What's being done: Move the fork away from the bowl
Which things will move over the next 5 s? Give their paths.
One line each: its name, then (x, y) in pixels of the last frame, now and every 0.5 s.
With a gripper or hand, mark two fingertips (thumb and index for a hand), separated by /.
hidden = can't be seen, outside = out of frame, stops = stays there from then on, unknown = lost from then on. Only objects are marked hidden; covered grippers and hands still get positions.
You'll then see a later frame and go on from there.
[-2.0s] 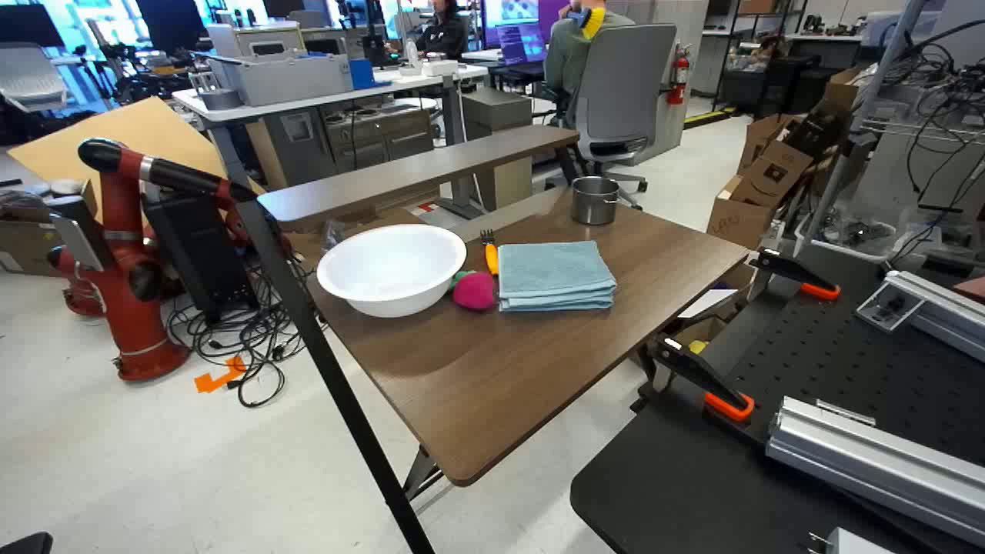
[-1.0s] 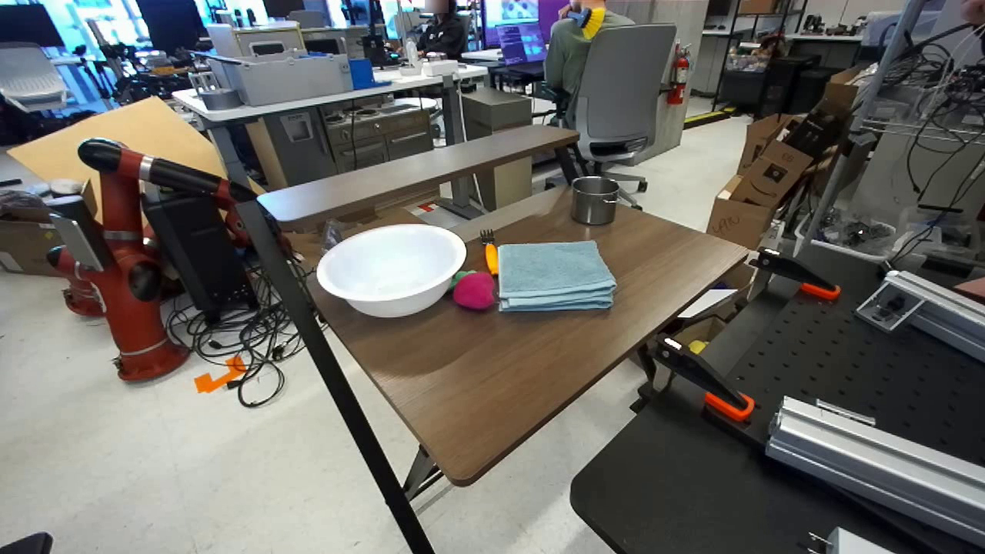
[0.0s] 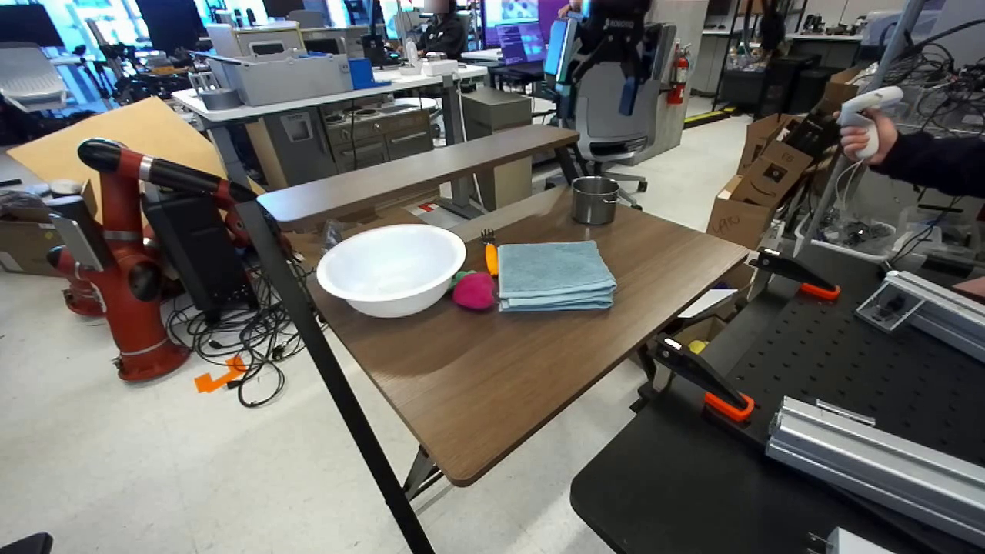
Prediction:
human hand: (865, 111)/(840, 122) (849, 152)/(826, 163) (833, 194)/(811, 205) (830, 222)/(808, 230) (833, 237)/(810, 245) (834, 241)/(812, 249) (831, 239)/(810, 247) stops
gripper: (623, 114)/(569, 118) (576, 155)/(525, 153) (551, 185)/(501, 183) (531, 211)/(481, 211) (522, 236)/(474, 237) (521, 245)/(473, 247) (515, 249)/(481, 250) (523, 239)/(476, 242) (512, 246)/(490, 248) (504, 240)/(503, 240) (512, 240)/(498, 241)

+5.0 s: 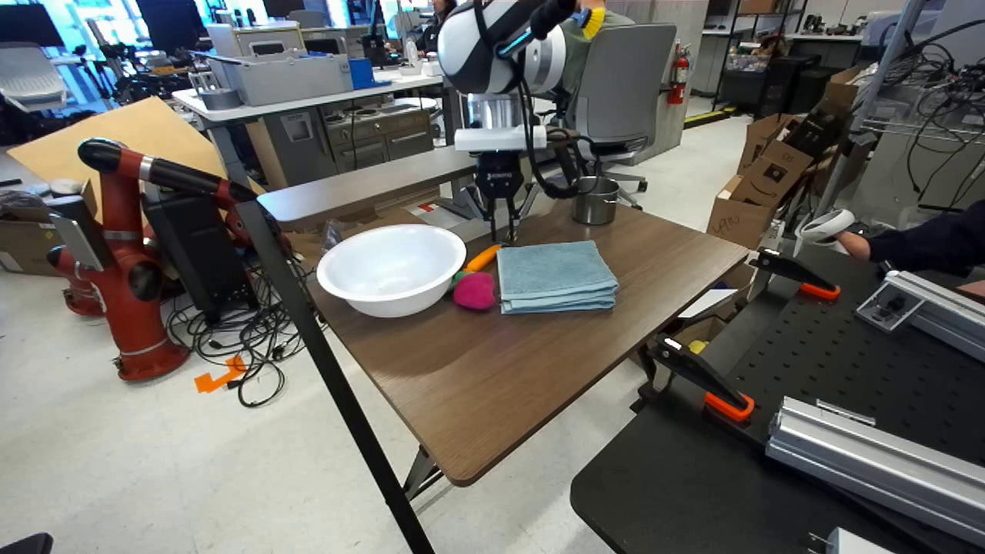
human hand: (833, 232)/(810, 240) (831, 239)/(809, 246) (828, 241)/(806, 249) (827, 240)/(805, 248) (832, 243)/(810, 251) (832, 238)/(810, 246) (831, 229)/(810, 237) (848, 207)/(825, 215) (876, 195)/(850, 205) (891, 209)/(862, 218) (899, 182)/(872, 191)
gripper: (512, 240)/(498, 241) (515, 239)/(474, 241) (520, 248)/(473, 250) (517, 243)/(470, 244) (519, 249)/(476, 250) (502, 249)/(484, 249) (498, 247)/(491, 247) (498, 233)/(491, 232) (496, 234)/(488, 233) (497, 248)/(489, 248) (497, 248)/(489, 248)

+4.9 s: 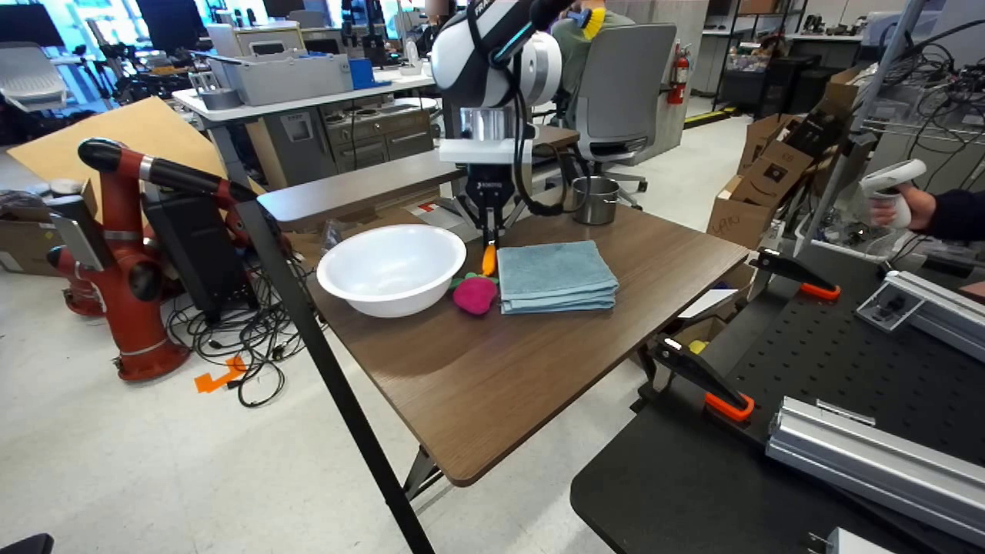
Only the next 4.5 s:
orange-handled fork: (489, 254) (488, 232) (525, 239) (595, 250) (645, 244) (668, 244) (674, 254) stops
human hand: (896, 186)/(870, 195) (919, 156)/(890, 164) (953, 138)/(925, 148) (969, 126)/(939, 133) (959, 136)/(931, 144) (940, 151)/(917, 159) (926, 164)/(906, 173) (924, 154)/(902, 163) (934, 109)/(908, 120) outside
gripper: (497, 249)/(489, 249) (495, 228)/(487, 228) (529, 233)/(521, 233) (598, 244)/(589, 243) (647, 238)/(638, 238) (671, 235)/(662, 234) (675, 249)/(667, 248) (680, 242)/(653, 239) (687, 228)/(639, 222) (689, 215)/(640, 208)

